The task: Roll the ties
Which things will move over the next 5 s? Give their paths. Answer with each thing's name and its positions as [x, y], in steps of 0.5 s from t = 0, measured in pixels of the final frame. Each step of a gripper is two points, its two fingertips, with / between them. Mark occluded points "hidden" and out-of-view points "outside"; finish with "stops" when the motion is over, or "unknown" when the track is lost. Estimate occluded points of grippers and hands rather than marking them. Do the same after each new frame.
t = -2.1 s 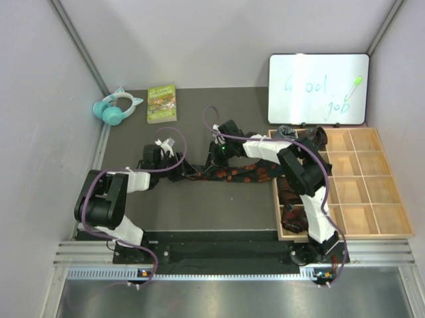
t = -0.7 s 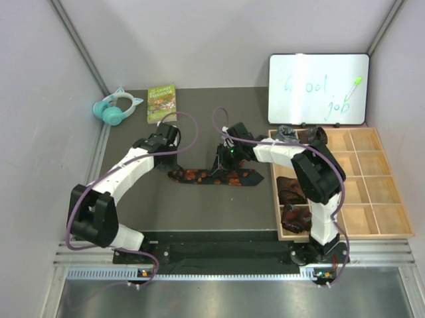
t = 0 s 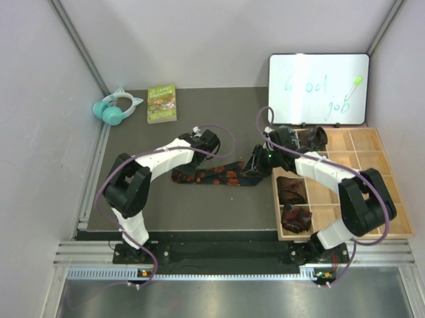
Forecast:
robot's left gripper: [176, 171]/[178, 172] [185, 173]/[187, 174] [191, 176]/[193, 178] [193, 176]/[201, 181] [199, 167]/[212, 170] [169, 170]/[183, 166] [171, 170]/[183, 165] [176, 177]/[186, 172] [179, 177]/[188, 172] [183, 177]/[187, 175] [183, 175]/[186, 174]
robot's right gripper: [242, 172]/[246, 174] [250, 170]/[256, 172] [254, 170]/[260, 173] [254, 171]/[261, 174] [252, 167]/[259, 170] [213, 166]/[219, 168] [197, 171]/[200, 173] [195, 174]/[198, 175] stops

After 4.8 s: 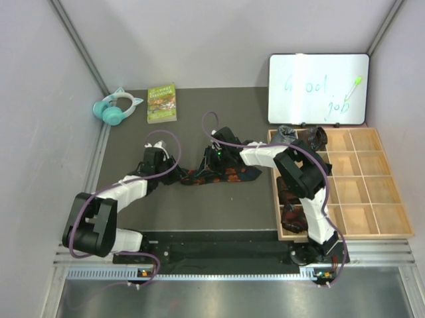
robot's left gripper: [183, 177]/[186, 176] [181, 169]/[185, 168] [181, 166]/[186, 167] [179, 165]/[183, 166] [187, 164]/[191, 165] [195, 167]/[198, 169] [201, 170]/[204, 172] [203, 170]/[206, 172] [203, 169]/[209, 171] [201, 168]/[213, 171] [182, 163]/[195, 162]
robot's right gripper: [196, 175]/[199, 177] [198, 174]/[201, 175] [217, 173]/[220, 174] [230, 175]/[233, 177] [243, 168]/[246, 169] [251, 168]/[255, 170] [253, 169]/[256, 170] [254, 170]/[257, 172] [253, 170]/[257, 172] [253, 170]/[256, 172] [231, 167]/[235, 169]

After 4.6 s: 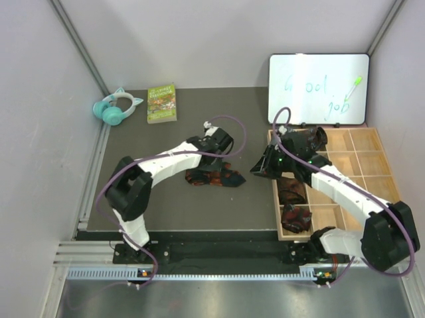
robot's left gripper: [200, 166]/[212, 168] [175, 166]/[187, 164] [174, 174]/[183, 169] [179, 173]/[186, 168] [184, 175]/[191, 171] [190, 180]/[197, 175] [194, 180]/[200, 177] [197, 177]/[199, 176] [196, 172]/[199, 172] [199, 169]/[202, 169] [199, 166]/[201, 166]
robot's right gripper: [251, 171]/[254, 173] [220, 163]/[225, 165] [198, 172]/[202, 174] [199, 175]/[203, 177] [204, 178]/[208, 179] [205, 178]/[208, 179] [205, 178]/[209, 179] [207, 176]/[210, 178] [218, 177]/[222, 179] [222, 179]/[226, 181] [219, 181]/[222, 182]

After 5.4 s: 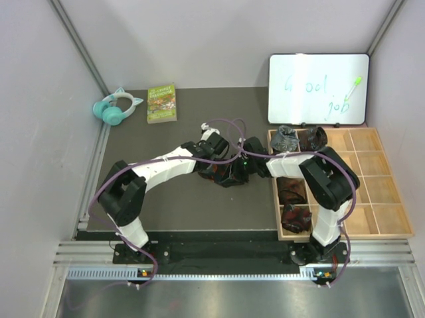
dark tie with orange flowers: [222, 173] [221, 174] [222, 173] [224, 172] [226, 173] [229, 176] [227, 175] [226, 175] [226, 175] [227, 177] [228, 179]
robot's left gripper: [199, 166]/[202, 167] [202, 166]/[205, 167] [206, 168]/[208, 170] [214, 173]/[217, 174] [221, 178]/[223, 180] [226, 183]/[234, 189] [230, 171]/[241, 177] [202, 157]/[216, 158] [209, 164]/[221, 165] [210, 171]/[222, 172] [219, 180]/[225, 180]
robot's right gripper: [221, 182]/[224, 183] [244, 172]/[249, 175] [267, 163]/[275, 169] [278, 169]/[288, 176] [280, 174]/[290, 181] [280, 174]/[290, 181] [273, 170]/[285, 178] [254, 172]/[267, 181] [248, 173]/[263, 182] stops

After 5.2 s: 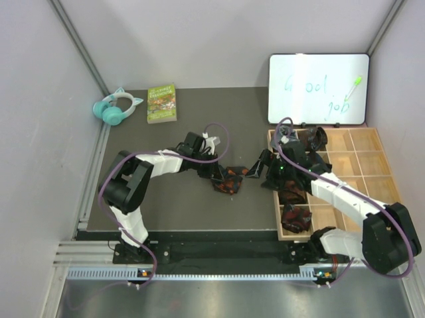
dark tie with orange flowers: [228, 180] [229, 183] [230, 179] [229, 162] [232, 135] [234, 125] [233, 123] [232, 125] [232, 128] [253, 131] [272, 146]
robot's left gripper: [222, 180]/[223, 180] [222, 183]/[224, 183] [224, 179]/[226, 178] [222, 164]/[224, 164] [224, 137]/[226, 136] [227, 126]/[229, 125] [227, 123]/[228, 122] [226, 126]/[227, 125] [223, 129]/[226, 125] [211, 139]/[222, 133] [193, 149]/[206, 145]
robot's right gripper: [246, 175]/[261, 184] [243, 176]/[256, 187] [238, 176]/[249, 187] [236, 166]/[244, 180] [237, 143]/[237, 157] [238, 130]/[234, 143] [237, 125]/[232, 138] [234, 128]/[233, 129] [234, 129]/[233, 130] [249, 128]/[249, 129] [283, 151]/[283, 152]

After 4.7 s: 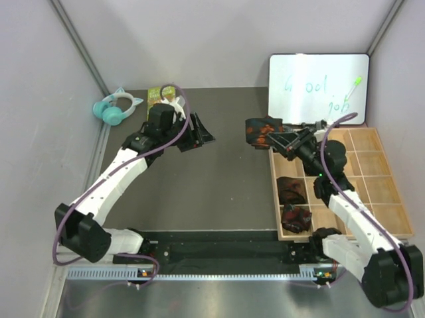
dark tie with orange flowers: [264, 133] [277, 156] [288, 172] [289, 168] stops
robot's left gripper: [202, 144]/[214, 139] [187, 159]/[200, 156] [179, 169]/[193, 166] [175, 172]/[190, 169] [174, 173]/[188, 169] [174, 173]/[187, 170] [169, 175]/[184, 171] [159, 178]/[175, 174] [150, 181]/[167, 177] stops
robot's right gripper: [269, 133]/[269, 134] [283, 165]/[283, 167] [294, 175]/[294, 176] [293, 170]/[293, 171] [293, 164]/[293, 169] [294, 151]/[294, 172] [299, 140]/[299, 163] [301, 144]/[304, 166] [289, 164]/[296, 183] [235, 178]/[256, 177] [228, 190]/[251, 185]

